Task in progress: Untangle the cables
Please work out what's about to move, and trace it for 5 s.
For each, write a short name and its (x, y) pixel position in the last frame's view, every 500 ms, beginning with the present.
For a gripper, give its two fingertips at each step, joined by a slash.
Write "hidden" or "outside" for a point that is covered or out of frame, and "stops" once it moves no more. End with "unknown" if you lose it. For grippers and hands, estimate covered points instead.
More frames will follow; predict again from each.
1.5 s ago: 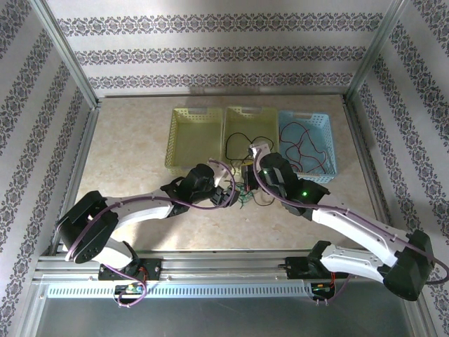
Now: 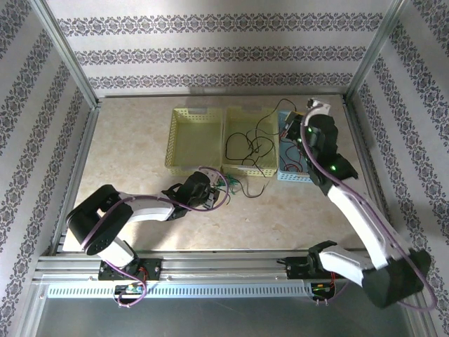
black cable: (243, 188) (241, 189) (239, 190) (229, 185) (209, 167) (190, 150) (201, 143) (232, 144) (245, 143) (243, 142) (241, 142)
green cable: (225, 185) (225, 186) (225, 188) (226, 189) (226, 190) (227, 190) (229, 192) (232, 195) stops
green cable: (227, 185) (227, 185) (227, 185) (227, 187) (228, 189) (228, 190) (231, 192) (235, 195) stops
green cable: (227, 186) (227, 186) (227, 187) (227, 189) (227, 190) (228, 191) (231, 194) (235, 197) stops
robot's left gripper: (213, 190)/(216, 192) (208, 187)/(213, 189) (202, 192)/(208, 195) (206, 196)/(206, 196) (201, 187)/(202, 187) (179, 151)/(179, 151) (194, 118)/(194, 118) (240, 120)/(241, 120) (238, 117)/(259, 124) (209, 129)/(235, 136) (155, 153)/(181, 144)
robot's right gripper: (292, 114)/(292, 114) (265, 130)/(275, 134) (268, 141)/(280, 145) (222, 176)/(233, 173) (220, 189)/(227, 186) (231, 193)/(236, 192) (237, 199)/(246, 197) (256, 173)/(269, 172) (265, 173)/(279, 172) (264, 176)/(278, 175) (239, 148)/(253, 148)

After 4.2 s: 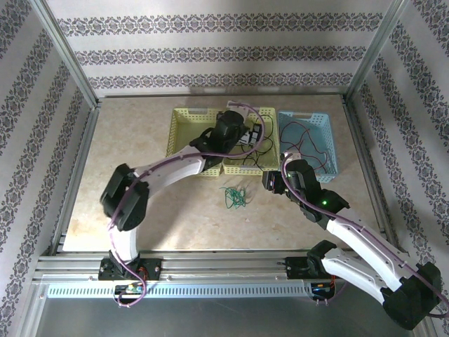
robot's left gripper: (231, 115)/(256, 123) (194, 148)/(220, 151) (145, 157)/(170, 146) (143, 158)/(169, 147) (144, 159)/(169, 147) (145, 159)/(171, 148) (148, 158)/(174, 149) (150, 158)/(176, 149) stops
robot's right gripper: (266, 173)/(280, 173) (256, 173)/(270, 171) (236, 138)/(250, 139) (239, 145)/(252, 145) (243, 149)/(256, 149) (228, 142)/(241, 140) (229, 140)/(240, 138) (238, 139)/(238, 139) (244, 136)/(249, 136) (244, 144)/(252, 143) (254, 149)/(262, 146)

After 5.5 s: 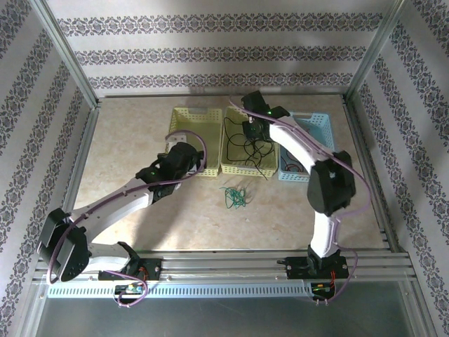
black cable: (258, 144) (258, 142) (258, 140) (258, 138) (258, 138) (258, 138) (258, 138) (258, 138) stops
green cable: (234, 197) (232, 199) (230, 201) (228, 203) (226, 204) (223, 204) (226, 202) (230, 198) (243, 191) stops
green cable: (236, 197) (235, 199) (233, 201) (231, 204) (228, 205) (225, 206) (228, 203) (233, 198) (246, 190) stops
green cable: (237, 199) (235, 201) (233, 203) (231, 205) (228, 206) (224, 207) (227, 204) (232, 200) (245, 192) stops
robot's left gripper: (173, 155)/(199, 154) (208, 180)/(227, 190) (208, 183)/(225, 192) (218, 183)/(230, 190) (220, 189)/(227, 194) (219, 190)/(226, 194) (218, 191)/(223, 193) (218, 194)/(218, 194) (214, 196)/(218, 197) (236, 187)/(240, 190) (242, 188)/(242, 188)
robot's right gripper: (250, 133)/(260, 132) (238, 194)/(247, 190) (237, 204)/(244, 202) (243, 201)/(243, 201) (241, 199)/(249, 197) (231, 207)/(239, 205) (235, 206)/(237, 205) (246, 196)/(246, 196) (259, 192)/(259, 192) stops

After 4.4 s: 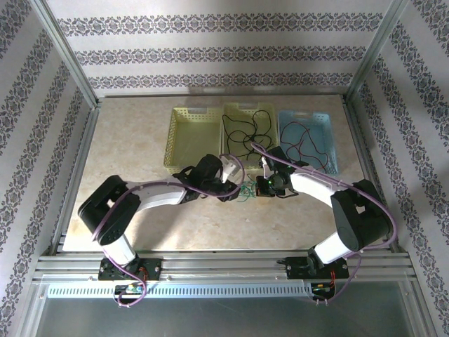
green cable: (245, 191) (246, 190) (243, 191) (234, 185) (223, 175) (213, 167) (180, 147) (177, 128) (190, 135) (192, 149) (194, 145)
robot's left gripper: (233, 186)/(238, 191) (241, 189)/(242, 189) (234, 190)/(234, 190) (205, 181)/(205, 181) (188, 167)/(188, 167) (168, 146)/(168, 146) (153, 122)/(153, 122) (142, 102)/(142, 102) (166, 111)/(166, 111) (196, 136)/(196, 136) (196, 131)/(199, 131)
robot's right gripper: (258, 192)/(258, 192) (259, 193)/(259, 193) (265, 193)/(265, 193) (268, 193)/(268, 193) (273, 194)/(273, 194) stops

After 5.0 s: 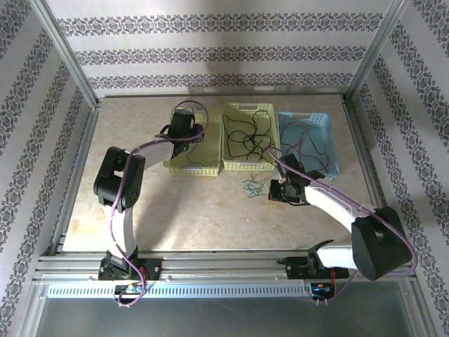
green cable: (255, 187) (255, 187) (255, 187) (259, 186) (261, 177) (244, 154) (210, 147) (204, 151) stops
robot's left gripper: (196, 131)/(199, 131) (188, 119)/(210, 119) (217, 160)/(234, 170) (243, 185)/(254, 194) (243, 184)/(253, 193) (176, 153)/(198, 150) (171, 157)/(195, 156) (238, 174)/(254, 185) (265, 178)/(274, 190) (259, 191)/(266, 203) (259, 192)/(262, 196)
robot's right gripper: (275, 195)/(275, 195) (274, 194)/(274, 194) (275, 193)/(275, 193) (273, 188)/(273, 188) (276, 183)/(276, 183) (235, 146)/(235, 146) (212, 141)/(221, 142) (259, 155)/(270, 158) (277, 165)/(287, 170) (287, 161)/(296, 168) (284, 163)/(293, 169)

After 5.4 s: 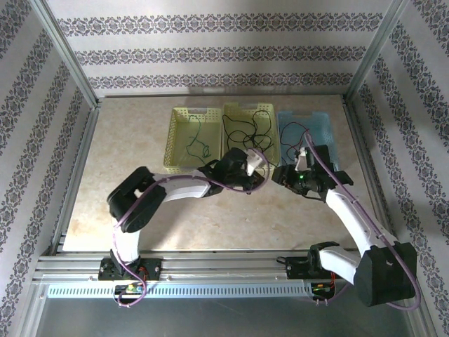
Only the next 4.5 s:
green cable: (262, 175) (258, 160) (256, 154) (254, 147) (253, 146) (253, 146) (256, 150) (257, 152) (253, 155) (246, 146)
robot's left gripper: (263, 179)/(263, 179) (260, 159)/(261, 160) (255, 154)/(255, 154) (253, 150)/(253, 150) (251, 146)/(251, 146) (250, 145)/(250, 145) (247, 143)/(249, 144) (248, 149)/(252, 151) (250, 152)/(252, 153) (225, 139)/(225, 139)
robot's right gripper: (273, 177)/(281, 182) (255, 176)/(262, 179) (258, 161)/(263, 164) (254, 155)/(257, 157) (250, 156)/(253, 158) (247, 153)/(247, 153) (264, 159)/(264, 159) (259, 159)/(259, 159) (253, 162)/(253, 162) (268, 160)/(268, 161)

